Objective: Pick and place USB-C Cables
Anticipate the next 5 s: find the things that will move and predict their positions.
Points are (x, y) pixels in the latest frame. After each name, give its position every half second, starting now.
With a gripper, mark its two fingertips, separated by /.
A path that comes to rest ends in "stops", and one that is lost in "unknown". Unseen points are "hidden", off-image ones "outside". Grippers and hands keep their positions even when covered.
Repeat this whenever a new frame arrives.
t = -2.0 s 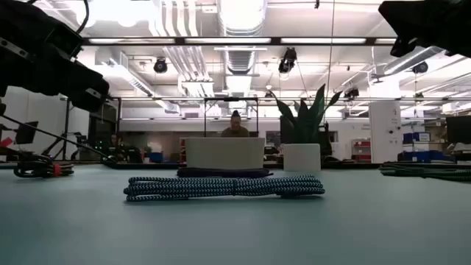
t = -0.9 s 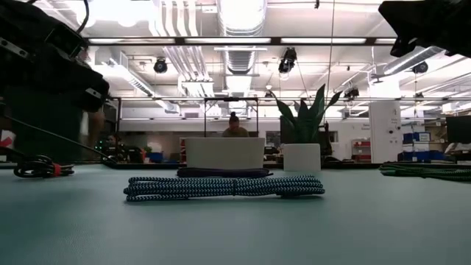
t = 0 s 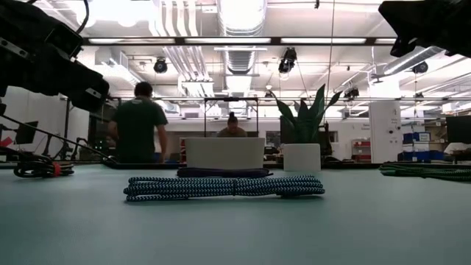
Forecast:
robot's left gripper: (95, 80)/(95, 80) (95, 80)/(95, 80) (95, 81)/(95, 81) (101, 18)/(101, 18) outside outside outside (125, 47)/(125, 47) (126, 48)/(126, 48) (125, 35)/(125, 35) (123, 27)/(123, 27)
robot's right gripper: (382, 8)/(381, 9) (382, 8)/(381, 9) (382, 8)/(381, 9) (382, 8)/(381, 9) (383, 8)/(381, 9) (372, 17)/(371, 18) (330, 3)/(330, 4) (279, 9)/(279, 10) (239, 20)/(240, 21) (219, 49)/(219, 50) (219, 81)/(219, 81)

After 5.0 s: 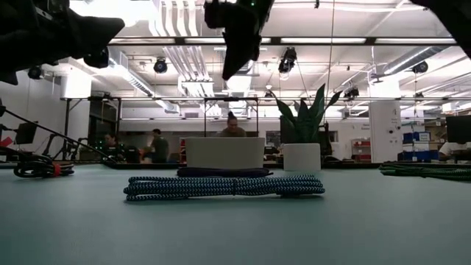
robot's right gripper: (219, 81)/(219, 81) (222, 128)/(222, 128) (213, 151)/(214, 151) (203, 149)/(205, 150) (201, 158)/(204, 158) (198, 167)/(200, 166) (197, 161)/(199, 160) (189, 147)/(192, 147) (200, 162)/(203, 158) (212, 175)/(214, 171) (213, 182)/(214, 181)

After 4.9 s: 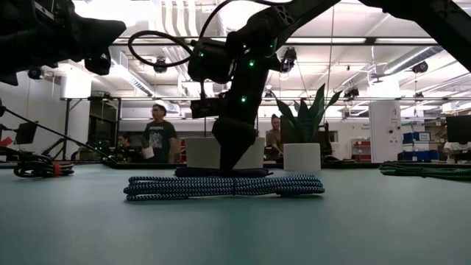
dark purple cable bundle: (222, 172) (221, 172) (222, 164) (225, 139) (227, 119) (228, 117) (225, 117) (222, 119) hidden hidden hidden
robot's right gripper: (213, 182)/(214, 179) (213, 182)/(214, 182) (216, 174)/(216, 173) (223, 143)/(223, 143) (222, 121)/(222, 120) (224, 120)/(224, 120) (221, 118)/(221, 117) (219, 124)/(219, 124) (218, 144)/(218, 143) stops

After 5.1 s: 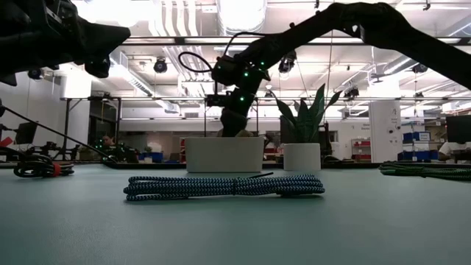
robot's right gripper: (217, 145)/(217, 144) (221, 147)/(221, 146) (223, 150)/(223, 150) (224, 154)/(224, 153) (223, 153)/(223, 153) (223, 154)/(223, 153) (224, 156)/(224, 156) (223, 156)/(223, 155) (223, 156)/(223, 154) (223, 135)/(224, 134) (231, 112)/(232, 112)

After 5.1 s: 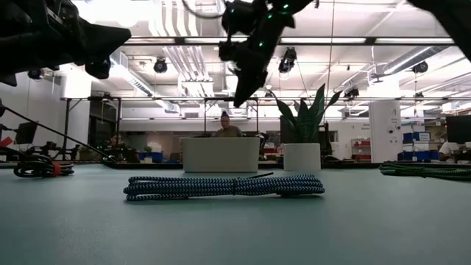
robot's left gripper: (130, 38)/(130, 38) (133, 45)/(133, 45) (136, 50)/(136, 50) (146, 82)/(146, 82) (160, 84)/(160, 84) (177, 79)/(177, 79) (193, 86)/(193, 86) (132, 130)/(132, 130) (43, 144)/(43, 144) (40, 146)/(45, 148) (53, 144)/(68, 150)
robot's right gripper: (229, 107)/(230, 108) (258, 112)/(258, 112) (255, 65)/(256, 65) (271, 25)/(271, 25) (310, 5)/(310, 5) outside outside outside outside outside outside

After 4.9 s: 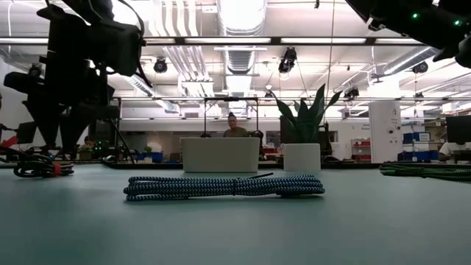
black cable bundle with red tie: (43, 168) (43, 168) (43, 168) (43, 168) (43, 168) (43, 168) (43, 168) (46, 168) (49, 168) (62, 160) (121, 122)
robot's left gripper: (53, 144)/(67, 150) (53, 145)/(68, 150) (54, 145)/(69, 151) (44, 158)/(60, 164) (48, 157)/(64, 164) (51, 157)/(67, 163) (49, 161)/(65, 167) (47, 166)/(64, 171) (54, 168)/(65, 171) (64, 166)/(71, 168) (125, 127)/(130, 127)

